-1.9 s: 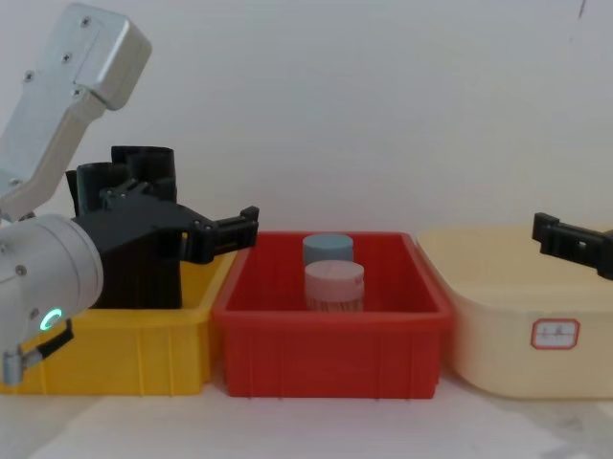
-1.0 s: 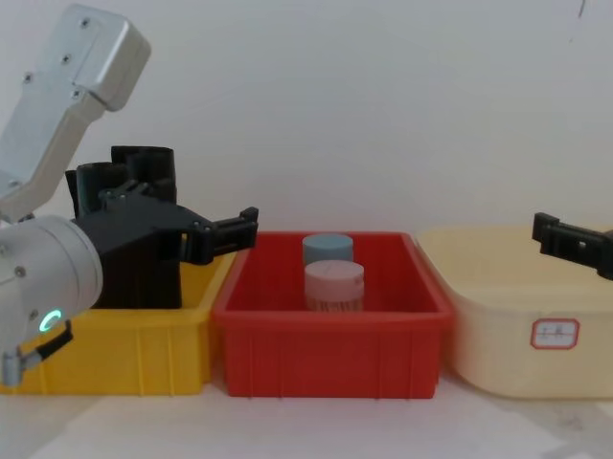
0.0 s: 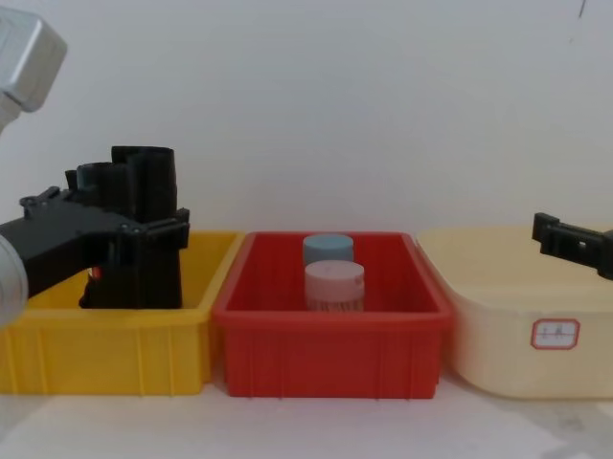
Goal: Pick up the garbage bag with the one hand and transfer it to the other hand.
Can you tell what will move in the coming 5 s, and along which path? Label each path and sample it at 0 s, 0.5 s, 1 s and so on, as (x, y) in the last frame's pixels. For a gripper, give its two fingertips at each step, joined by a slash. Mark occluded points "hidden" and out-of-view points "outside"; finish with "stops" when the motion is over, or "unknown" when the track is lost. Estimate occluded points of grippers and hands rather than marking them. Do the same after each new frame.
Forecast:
black garbage bag roll: (109, 256) (109, 256) (109, 256) (109, 256) (109, 256) (135, 206) (161, 156) (240, 111) (353, 92) (477, 78) (580, 61)
left gripper: (182, 229)/(67, 202) (161, 229)/(62, 202) (155, 234)/(65, 213) (156, 229)/(69, 212) (144, 214)/(82, 207) (168, 164)/(108, 157) (192, 113)/(134, 107) (269, 64)/(212, 59) (388, 35)/(330, 31) (510, 19)/(457, 15) (608, 4)/(562, 2)

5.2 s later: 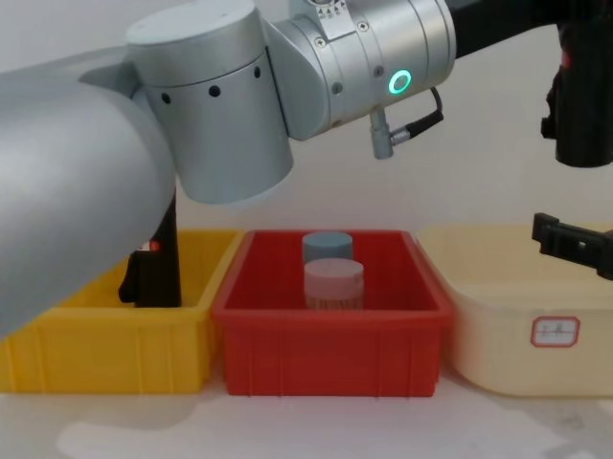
black garbage bag roll: (586, 50) (578, 39) (576, 37) (568, 37) (567, 37) (578, 38) (574, 40) (569, 39) (575, 38) (587, 49) (604, 77)
left gripper: (611, 0)/(567, 0) (605, 0)/(559, 0) (602, 0)/(556, 0) (599, 0)/(552, 0) (599, 0)/(552, 0) (602, 0)/(556, 0) (601, 0)/(554, 0) (600, 0)/(552, 0) (593, 0)/(534, 0) (584, 0)/(512, 0) (581, 0)/(508, 0)
right gripper: (540, 231)/(611, 239) (540, 231)/(611, 239) (538, 178)/(609, 187) (498, 134)/(579, 127) (511, 120)/(588, 109) (553, 127)/(584, 115) (549, 129)/(581, 118) (541, 128)/(576, 116) (535, 124)/(572, 112) (545, 132)/(581, 121) (569, 170)/(598, 168)

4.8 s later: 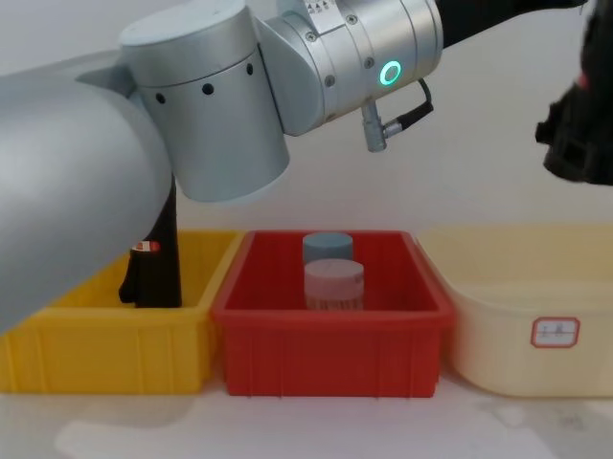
left gripper: (581, 0)/(508, 0) (581, 0)/(508, 0) (581, 0)/(508, 0) (581, 0)/(508, 0) (578, 0)/(504, 0) (548, 0)/(473, 0) (458, 0)/(375, 0) (352, 0)/(261, 0) (299, 0)/(205, 0) (246, 0)/(148, 0) (241, 0)/(142, 0)
right gripper: (553, 153)/(588, 143) (593, 196)/(611, 206) (597, 229)/(611, 229) (575, 218)/(611, 212) (506, 216)/(575, 206) (425, 217)/(510, 204) (356, 224)/(434, 212) (331, 232)/(407, 219) (317, 247)/(392, 231) (303, 262)/(377, 244) (305, 278)/(355, 263)

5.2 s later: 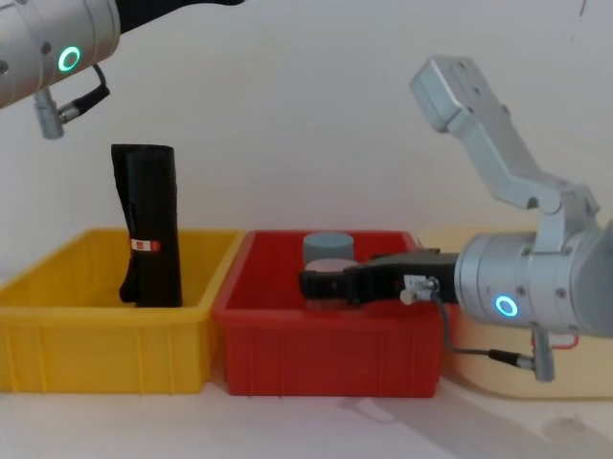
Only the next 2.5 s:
pink-lidded toothpick jar: (334, 312) (351, 279) (368, 246) (400, 209) (490, 178) (550, 227)
right gripper: (306, 284)/(347, 271) (323, 253)/(364, 241) (340, 222)/(381, 211) (372, 186)/(413, 177) (461, 155)/(501, 148) (519, 208)/(558, 200)

